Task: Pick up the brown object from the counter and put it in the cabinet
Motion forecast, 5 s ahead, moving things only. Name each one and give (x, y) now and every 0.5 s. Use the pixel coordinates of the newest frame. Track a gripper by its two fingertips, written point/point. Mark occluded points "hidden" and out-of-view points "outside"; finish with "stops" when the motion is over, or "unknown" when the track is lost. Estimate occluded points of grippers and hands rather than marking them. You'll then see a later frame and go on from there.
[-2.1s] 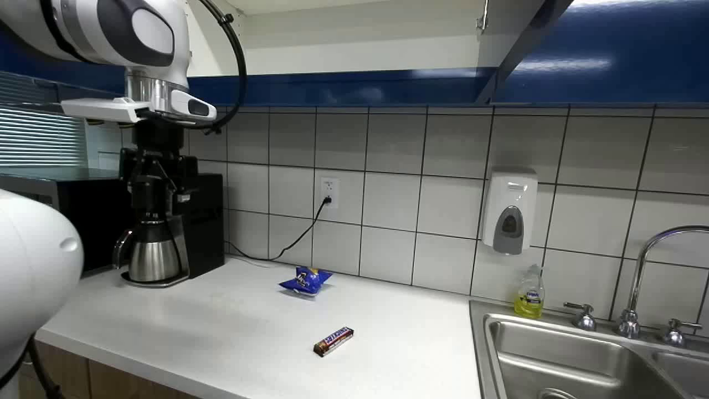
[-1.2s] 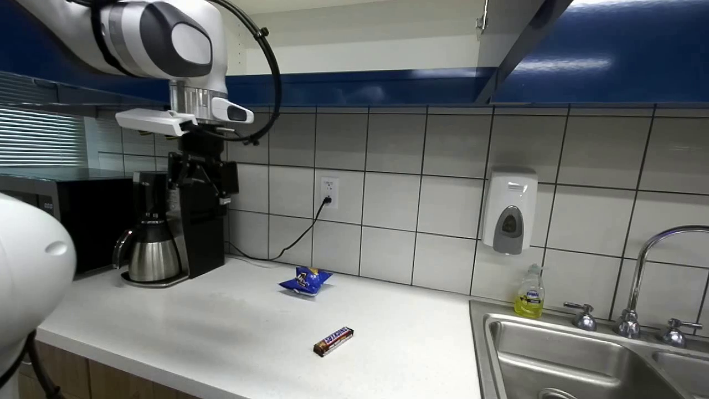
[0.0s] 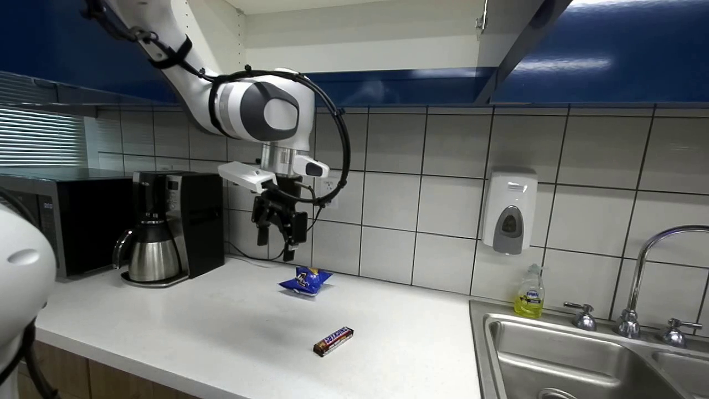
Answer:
gripper: (288, 260)/(262, 246) (309, 272)/(284, 259) (316, 294)/(292, 281) (327, 318)/(303, 304) (340, 331)/(316, 316) (346, 336)/(322, 320) (347, 341)/(323, 327) (346, 344)/(322, 329) (345, 344)/(322, 330) (339, 344)/(325, 335) (334, 339)/(326, 335)

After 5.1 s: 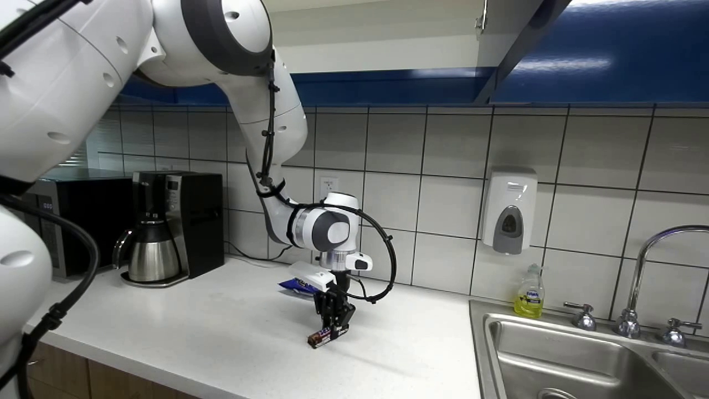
brown candy bar: (328, 335) (323, 316) (308, 304) (285, 298) (261, 271) (244, 199) (236, 114) (239, 53) (252, 34) (266, 38) (280, 47)
gripper: (334, 338)/(326, 334) (330, 318)/(322, 315) (315, 305)/(307, 303) (293, 302)/(284, 300) (270, 273)/(260, 272) (252, 202)/(242, 202) (247, 115)/(237, 115) (250, 52)/(239, 53) (262, 33)/(254, 33) (276, 42)/(269, 42) (291, 52)/(284, 52)

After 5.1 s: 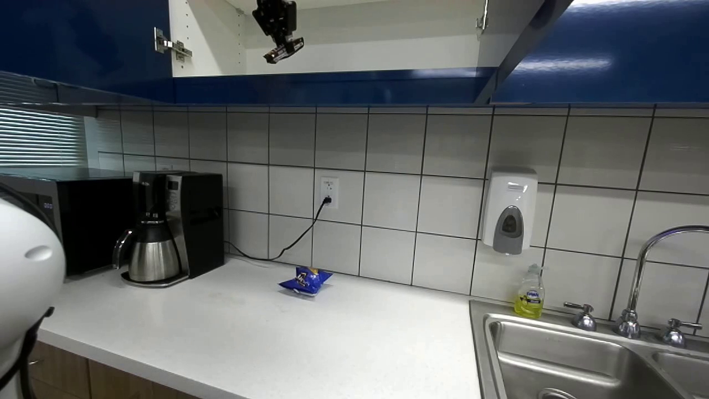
brown candy bar: (284, 50) (288, 55) (293, 60) (297, 65) (296, 69) stops
gripper: (292, 52)/(285, 53) (294, 58)/(287, 58) (299, 66)/(292, 66) (304, 68)/(298, 68) (313, 68)/(294, 69) (313, 60)/(291, 61) (299, 47)/(275, 47) (275, 33)/(249, 35) (252, 79)/(215, 83) (237, 139)/(196, 142) (229, 175)/(186, 177)

